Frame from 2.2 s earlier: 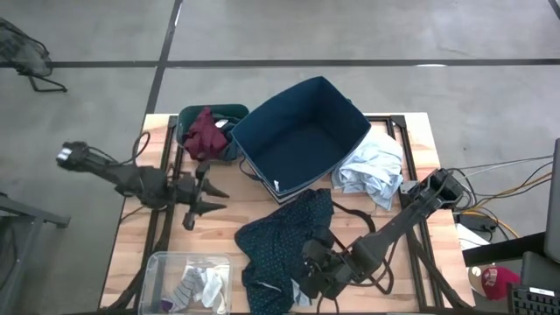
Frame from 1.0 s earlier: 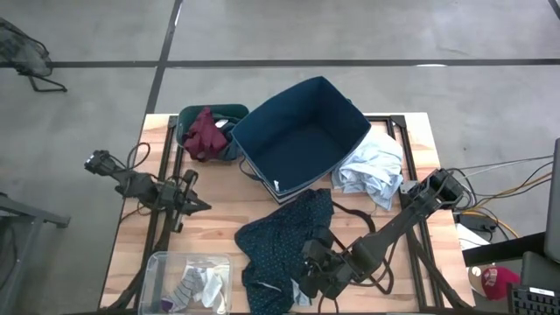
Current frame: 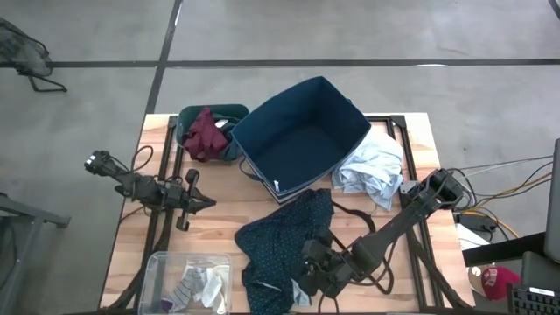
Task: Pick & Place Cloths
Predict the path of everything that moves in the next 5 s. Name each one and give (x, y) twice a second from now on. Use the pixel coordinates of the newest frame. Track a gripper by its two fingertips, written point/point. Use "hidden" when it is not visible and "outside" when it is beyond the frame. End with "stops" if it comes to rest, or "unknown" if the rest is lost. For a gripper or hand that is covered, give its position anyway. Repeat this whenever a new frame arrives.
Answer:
navy dotted shirt: (283, 248) (283, 248) (283, 248) (283, 248) (283, 248) (283, 248) (281, 248) (280, 248) (278, 246) (273, 238) (267, 225)
right gripper: (303, 258)/(300, 265) (304, 257)/(301, 264) (304, 255)/(301, 264) (304, 255)/(298, 268) (300, 254)/(293, 272) (291, 248)/(282, 270) (277, 251)/(272, 267) (271, 255)/(269, 260) (267, 251)/(266, 255) (262, 242)/(261, 245) (267, 220)/(266, 223)

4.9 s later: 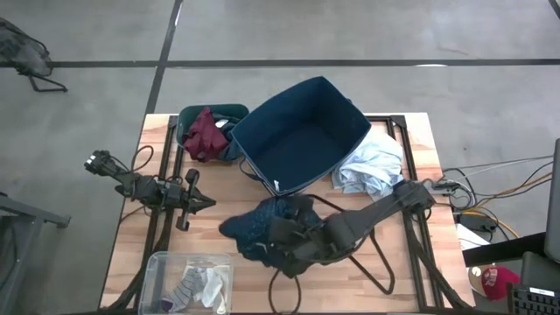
navy dotted shirt: (267, 232) (266, 196) (296, 122) (303, 125) (303, 145) (304, 149) stops
right gripper: (263, 227)/(263, 231) (283, 189)/(281, 192) (317, 121)/(316, 125) (318, 118)/(312, 126) (311, 130)/(301, 143) (314, 154)/(304, 168) (318, 181)/(310, 195) (325, 201)/(318, 214) (343, 191)/(335, 205) (358, 182)/(349, 195) (361, 173)/(355, 185)

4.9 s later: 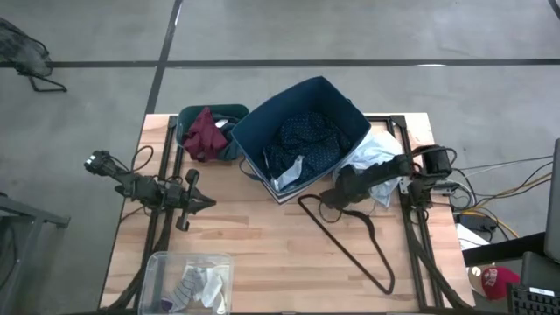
light blue shirt: (371, 166) (372, 164) (370, 172) (350, 188) (325, 200) (310, 171) (330, 118) (314, 97) (292, 125) (279, 148) (277, 151)
right gripper: (361, 173)/(353, 187) (361, 174)/(359, 178) (355, 179)/(353, 182) (339, 191)/(337, 194) (324, 190)/(321, 192) (326, 155)/(324, 157) (339, 94)/(336, 97) (326, 73)/(323, 76) (297, 109)/(295, 114) (289, 128)/(282, 141) (300, 141)/(294, 153)

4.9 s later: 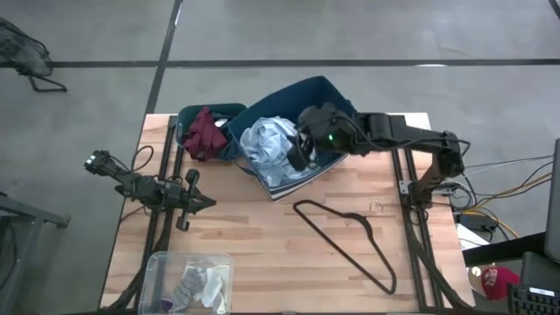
right gripper: (300, 126)/(293, 139) (299, 203)/(297, 209) (301, 223)/(300, 226) (323, 211)/(323, 213) (336, 198)/(336, 199) (345, 185)/(345, 187) (355, 173)/(355, 175) (354, 181)/(354, 183) (352, 188)/(352, 190) stops

